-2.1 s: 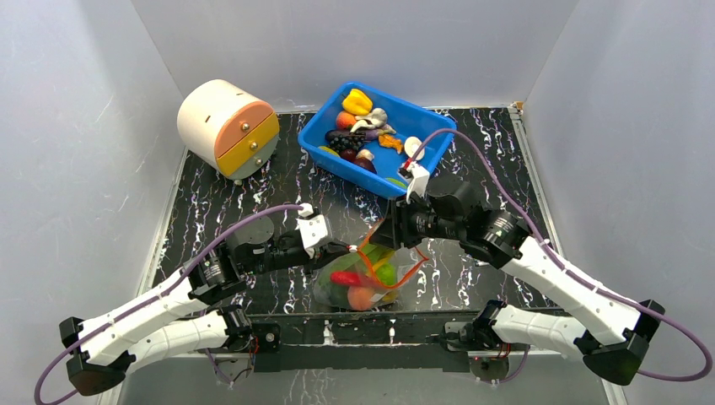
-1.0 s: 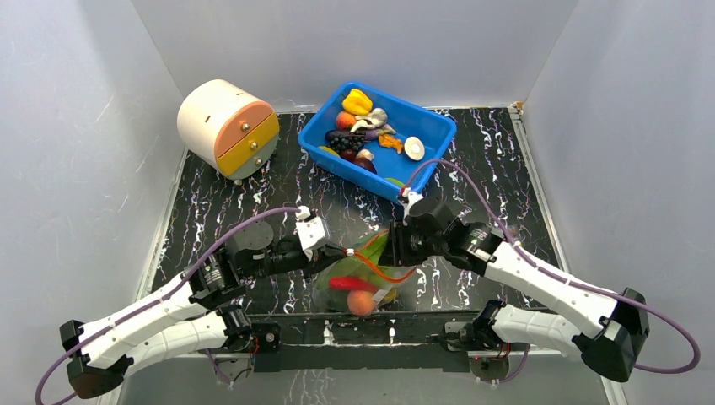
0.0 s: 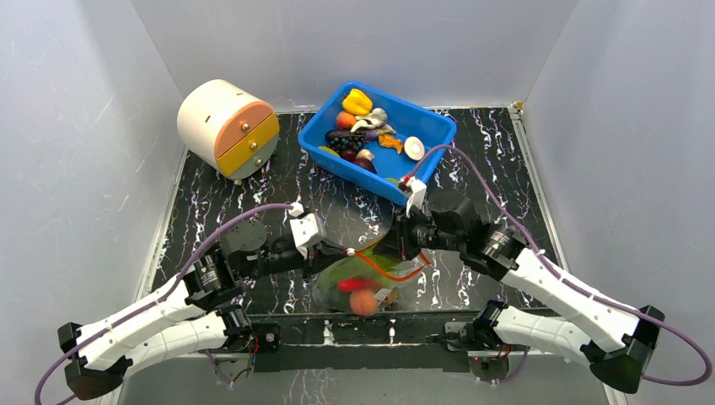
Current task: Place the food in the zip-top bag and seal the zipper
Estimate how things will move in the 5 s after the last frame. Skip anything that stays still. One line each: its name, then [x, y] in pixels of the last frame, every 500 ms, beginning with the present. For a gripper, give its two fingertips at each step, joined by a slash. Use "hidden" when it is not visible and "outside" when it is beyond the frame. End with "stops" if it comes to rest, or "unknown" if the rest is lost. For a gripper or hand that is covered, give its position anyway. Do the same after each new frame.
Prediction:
robot's left gripper: [349, 253]/[349, 253] [347, 251]/[347, 251] [348, 253]/[348, 253] [350, 252]/[350, 252] [350, 252]/[350, 252] [348, 253]/[348, 253] [345, 253]/[345, 253] [349, 249]/[351, 255] [351, 254]/[353, 263] [351, 259]/[351, 259] [353, 237]/[353, 237]
robot's right gripper: [373, 250]/[373, 250] [376, 257]/[376, 257] [377, 246]/[383, 235] [362, 258]/[361, 240] [346, 261]/[345, 248] [346, 249]/[346, 249] [354, 252]/[354, 251] [352, 255]/[352, 255] [352, 257]/[352, 257] [354, 257]/[355, 252] [375, 227]/[378, 224]

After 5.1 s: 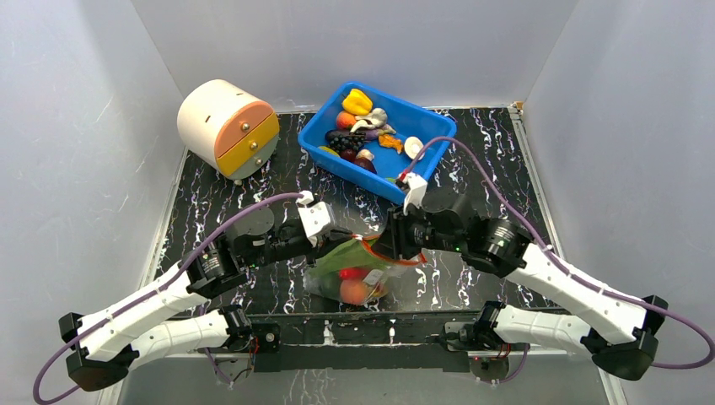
robot's left gripper: [352, 235]/[352, 235] [350, 238]/[350, 238] [345, 239]/[345, 239] [344, 246]/[344, 246] [350, 250]/[350, 250] [351, 250]/[351, 250] [338, 243]/[338, 243] [326, 242]/[326, 242] [328, 243]/[330, 248] [349, 245]/[352, 270] [353, 258]/[353, 258]
robot's right gripper: [371, 249]/[375, 247] [379, 277]/[381, 276] [374, 254]/[379, 250] [370, 248]/[374, 235] [351, 253]/[352, 238] [352, 254]/[352, 250] [355, 250]/[355, 249] [373, 250]/[373, 248] [376, 256]/[376, 255] [370, 262]/[370, 261] [371, 261]/[371, 259]

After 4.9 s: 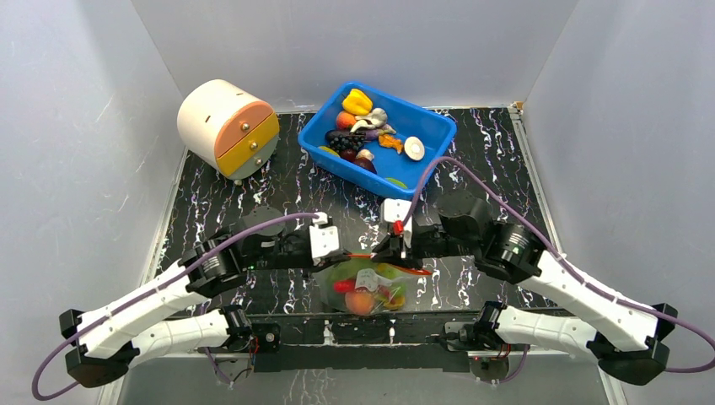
clear zip-top bag with red zipper and toy food: [366, 283] [359, 286] [354, 288] [356, 288] [360, 288] [361, 288] [360, 288] [361, 287] [360, 286] [358, 278] [359, 268]
robot's left gripper: [349, 255]/[349, 255] [342, 259]/[342, 259] [341, 260]/[341, 260] [342, 259]/[342, 259] [359, 255]/[360, 273] [367, 263]/[367, 266] [353, 263]/[353, 265] [343, 261]/[344, 275] [336, 260]/[336, 260] [345, 241]/[345, 241] [340, 251]/[340, 251]
robot's right gripper: [373, 258]/[373, 256] [370, 264]/[370, 264] [373, 272]/[373, 256] [375, 278]/[375, 263] [374, 271]/[374, 271] [372, 270]/[372, 270] [373, 265]/[373, 265] [379, 264]/[379, 264] [373, 258]/[378, 242] [381, 209]/[393, 201] [370, 239]/[374, 237]

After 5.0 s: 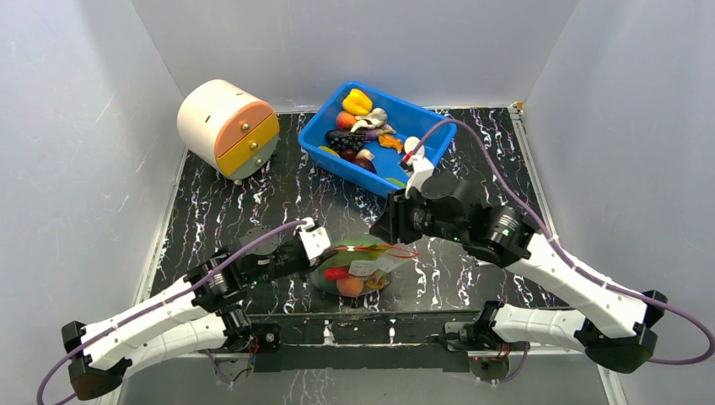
clear zip-top bag with red zipper and toy food: [359, 267] [358, 268] [358, 268] [356, 269] [354, 270] [353, 271] [352, 272] [355, 274] [364, 275] [358, 287] [360, 285]
robot's right gripper: [371, 231]/[378, 228] [370, 247]/[372, 247] [363, 250]/[365, 249] [368, 260]/[370, 259] [368, 256]/[372, 255] [369, 244]/[375, 242] [370, 258]/[372, 257] [371, 249]/[376, 247] [392, 229]/[397, 224] [369, 253]/[374, 236] [363, 254]/[368, 239]

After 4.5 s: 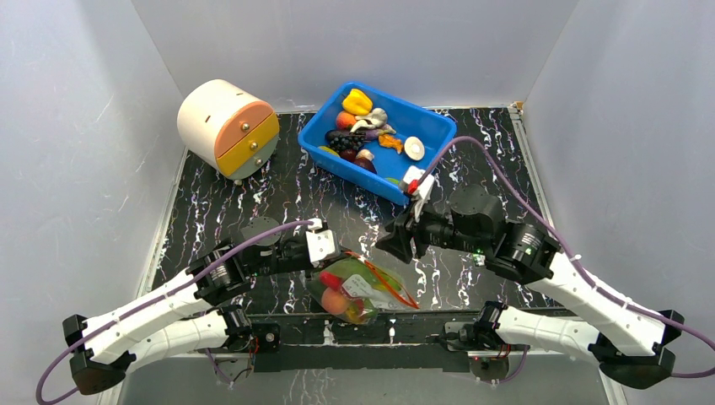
clear zip-top bag with red zipper and toy food: [357, 288] [360, 285] [362, 282] [361, 281] [360, 281] [359, 279] stops
robot's right gripper: [376, 243]/[382, 231] [364, 256]/[367, 240] [377, 256]/[382, 241] [379, 269]/[384, 257] [377, 273]/[382, 259] [380, 252]/[380, 252] [385, 245]/[389, 238] [392, 242]/[393, 242] [395, 239]/[397, 234] [393, 229]/[398, 223] [384, 242]/[389, 230]

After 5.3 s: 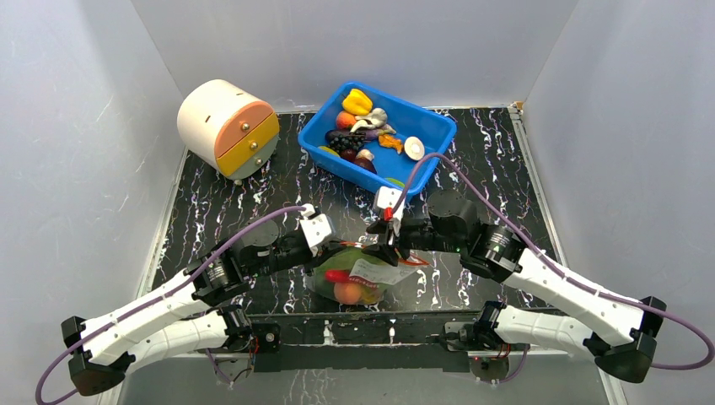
clear zip-top bag with red zipper and toy food: [360, 273] [361, 275] [359, 276] [359, 275] [357, 268] [353, 261] [352, 260] [356, 264] [356, 263] [339, 251] [312, 239]
robot's left gripper: [347, 245]/[347, 245] [348, 246]/[348, 246] [348, 246]/[348, 246] [346, 244]/[346, 244] [328, 230]/[328, 230] [311, 224]/[311, 224] [308, 223]/[308, 223] [315, 238]/[315, 238] [319, 244]/[319, 244] [288, 229]/[288, 229] [262, 219]/[267, 220]
robot's right gripper: [361, 249]/[364, 234] [354, 248]/[356, 234] [351, 247]/[352, 238] [350, 244]/[350, 244] [366, 240]/[366, 240] [393, 240]/[394, 239] [402, 231]/[402, 231] [403, 232]/[403, 232] [383, 229]/[409, 207] [399, 209]/[432, 189] [398, 208]/[431, 190]

